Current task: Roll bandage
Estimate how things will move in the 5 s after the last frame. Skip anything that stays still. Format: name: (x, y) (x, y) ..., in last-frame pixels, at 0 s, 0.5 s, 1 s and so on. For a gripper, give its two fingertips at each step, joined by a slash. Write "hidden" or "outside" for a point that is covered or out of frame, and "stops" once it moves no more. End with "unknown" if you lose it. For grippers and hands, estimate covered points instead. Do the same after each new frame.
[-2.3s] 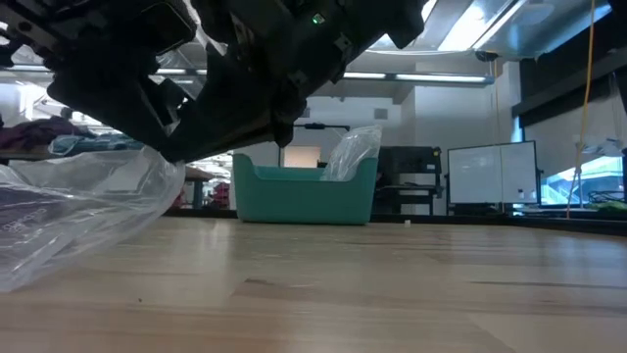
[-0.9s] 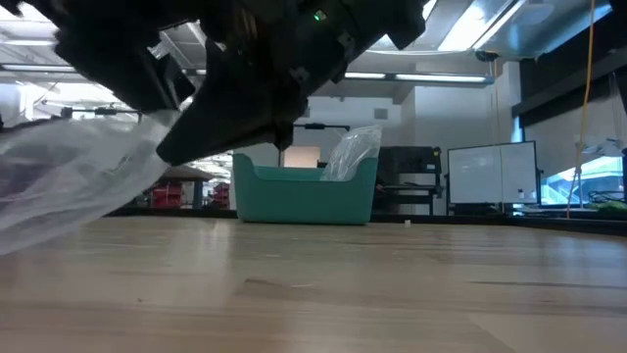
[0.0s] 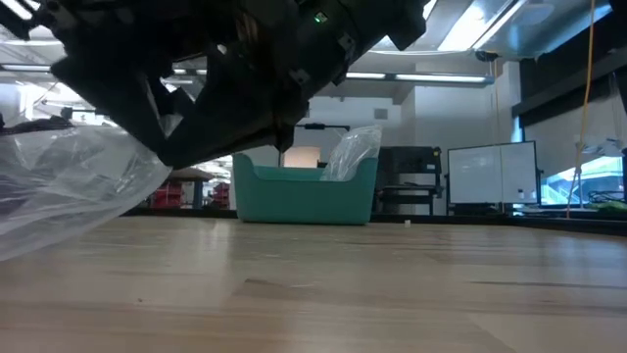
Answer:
clear plastic zip bag: (67, 186) (62, 178) (85, 164) (160, 139) (215, 96) (226, 79) (223, 82) (228, 83) (238, 126) (245, 136) (240, 146)
purple bandage roll: (10, 197) (15, 182) (45, 172) (121, 171) (184, 138) (200, 119) (197, 123) (197, 122) (195, 177) (203, 190) (195, 195)
robot's left gripper: (180, 164)/(161, 150) (169, 143)/(169, 143) (174, 118)/(174, 118) (242, 60)/(242, 60) (260, 11)/(260, 11) outside outside outside outside outside (277, 52)/(265, 29)
robot's right gripper: (167, 157)/(170, 160) (160, 147)/(164, 150) (194, 175)/(212, 184) (288, 50)/(290, 67) outside/(278, 20) outside outside/(269, 13) outside (262, 27)/(263, 31) (269, 44)/(270, 47) (273, 53)/(273, 55)

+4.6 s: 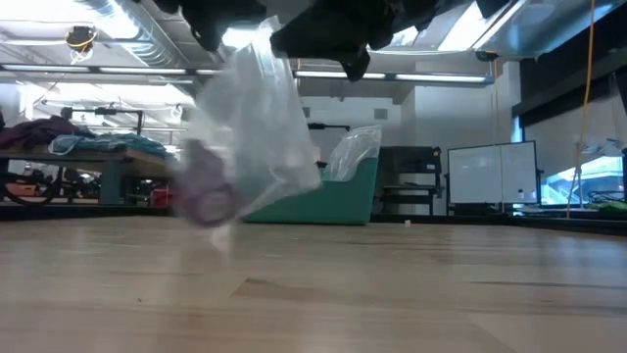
clear plastic zip bag: (246, 136) (239, 149) (235, 153) (234, 151) (236, 156) (239, 167) (241, 171) (240, 170) (240, 170) (242, 168) (248, 165)
purple bandage roll: (206, 189) (192, 196) (185, 197) (186, 193) (187, 196) (188, 203) stops
robot's left gripper: (265, 11)/outside (278, 49)/(268, 27) (276, 47)/(274, 45) (277, 50)/(277, 49) (280, 50)/(280, 50) (278, 31)/(278, 30) (283, 90)/(273, 72) (281, 86)/(281, 86) (283, 86)/(283, 86) (285, 83)/(285, 83) (288, 77)/(288, 77)
robot's right gripper: (271, 48)/(271, 51) (271, 55)/(272, 58) (270, 64)/(271, 67) (268, 59)/(269, 64) (264, 74)/(265, 77) (277, 94)/(278, 97) (274, 93)/(276, 96) (278, 87)/(281, 98) (322, 59)/(324, 74) (306, 52)/(309, 70) (296, 69)/(299, 80)

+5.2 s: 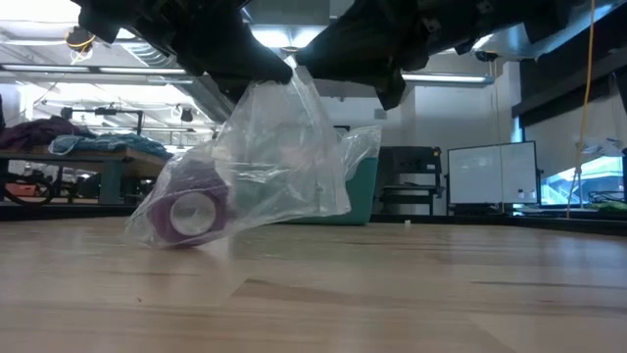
clear plastic zip bag: (251, 163) (244, 159) (236, 156) (229, 152) (231, 151) (233, 151) (235, 150) (233, 148) (214, 169) (201, 176) (193, 180)
purple bandage roll: (190, 205) (190, 203) (191, 201) (191, 199) (194, 200) (197, 200) (201, 201) (209, 200) (175, 201) (159, 203) (152, 206)
robot's left gripper: (288, 77)/(288, 77) (293, 72)/(293, 72) (296, 71)/(296, 71) (295, 72)/(295, 72) (294, 74)/(294, 74) (299, 64)/(299, 64) (298, 65)/(298, 65) (304, 65)/(304, 65) (305, 56)/(305, 55) (298, 89)/(287, 66) (290, 95)/(286, 89)
robot's right gripper: (294, 64)/(296, 74) (298, 79)/(300, 83) (294, 116)/(294, 117) (303, 100)/(308, 118) (291, 100)/(297, 116) (293, 80)/(296, 97) (280, 70)/(283, 81) (281, 74)/(282, 80) (279, 99)/(280, 105) (271, 105)/(272, 109) (262, 104)/(263, 109)

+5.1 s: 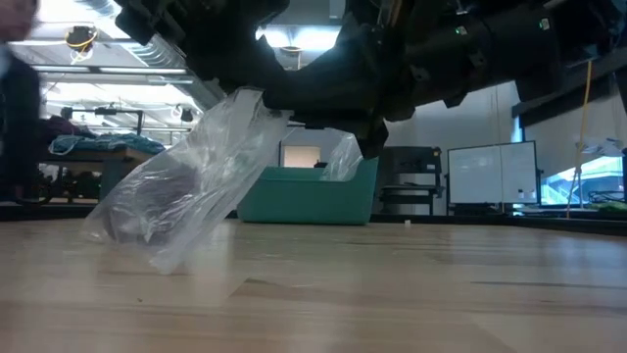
clear plastic zip bag: (191, 181) (204, 174) (214, 167) (208, 167) (200, 170) (196, 169) (246, 152) (288, 151) (293, 147) (298, 144) (281, 137)
purple bandage roll: (151, 206) (165, 206) (177, 204) (178, 197) (166, 200) (165, 209) (196, 200) (242, 197) (249, 195) (254, 191) (250, 185)
robot's left gripper: (289, 93)/(288, 92) (320, 72)/(320, 72) (297, 42)/(296, 41) (274, 69)/(255, 44) (279, 94)/(263, 72) (287, 87)/(286, 86) (289, 62)/(289, 62) (315, 62)/(315, 62) (318, 58)/(317, 58) (322, 53)/(322, 53) (330, 44)/(330, 44)
robot's right gripper: (261, 104)/(263, 110) (265, 115)/(266, 118) (259, 101)/(261, 107) (245, 107)/(248, 112) (243, 103)/(246, 107) (243, 101)/(247, 109) (361, 12)/(356, 42) (351, 43)/(351, 71) (333, 39)/(338, 64) (330, 59)/(330, 62) (330, 64)/(331, 67)

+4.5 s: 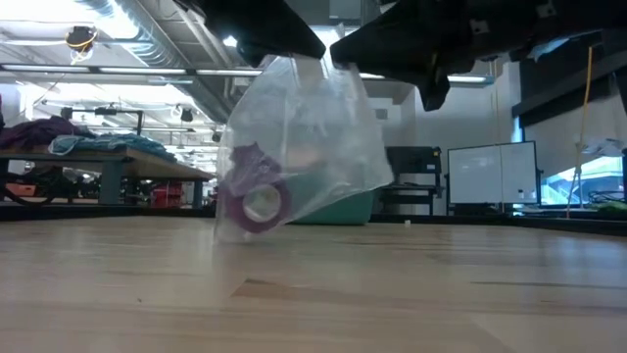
clear plastic zip bag: (298, 144) (281, 137) (275, 160) (253, 172) (253, 175) (253, 181) (246, 178) (260, 172) (281, 184) (268, 188) (266, 189)
purple bandage roll: (254, 191) (250, 185) (223, 202) (188, 207) (190, 209) (187, 213) (179, 212) (196, 208) (211, 212) (192, 216) (189, 216)
robot's left gripper: (322, 53)/(322, 53) (330, 44)/(330, 44) (336, 30)/(336, 30) (320, 21)/(316, 7) (334, 77)/(329, 58) (340, 85)/(338, 81) (335, 99)/(335, 99) (323, 91)/(323, 91) (315, 50)/(315, 50) (322, 94)/(317, 71) (340, 112)/(338, 101)
robot's right gripper: (330, 59)/(330, 62) (330, 64)/(331, 67) (318, 101)/(319, 104) (316, 99)/(317, 102) (318, 103)/(319, 106) (317, 99)/(318, 103) (317, 103)/(318, 108) (317, 103)/(318, 107) (329, 117)/(330, 122) stops

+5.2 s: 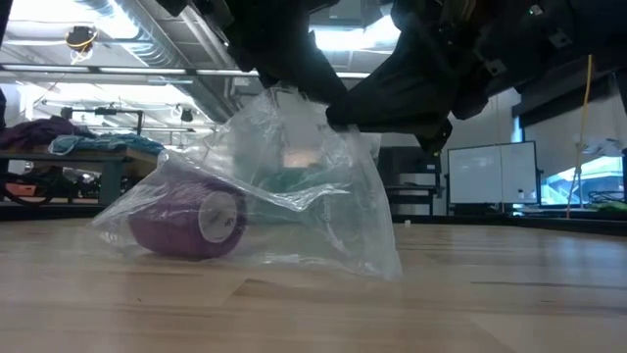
clear plastic zip bag: (265, 190) (266, 190) (262, 189) (248, 169) (264, 147) (284, 127) (287, 78) (286, 22) (312, 31) (300, 17) (295, 18)
purple bandage roll: (187, 216) (194, 216) (187, 217) (188, 204) (219, 190) (261, 172) (282, 111) (299, 39) (330, 49) (313, 27) (301, 31)
robot's left gripper: (343, 104)/(342, 103) (343, 106)/(343, 106) (346, 102)/(346, 102) (333, 83)/(333, 82) (317, 69)/(317, 69) (309, 44)/(309, 44) outside outside outside outside outside
robot's right gripper: (326, 118)/(327, 123) (336, 107)/(338, 125) (334, 115)/(335, 118) (332, 108)/(332, 112) (343, 128)/(343, 131) (349, 133)/(350, 139) outside/(418, 15) (361, 16)/(368, 34) outside/(367, 1) outside outside/(393, 9)

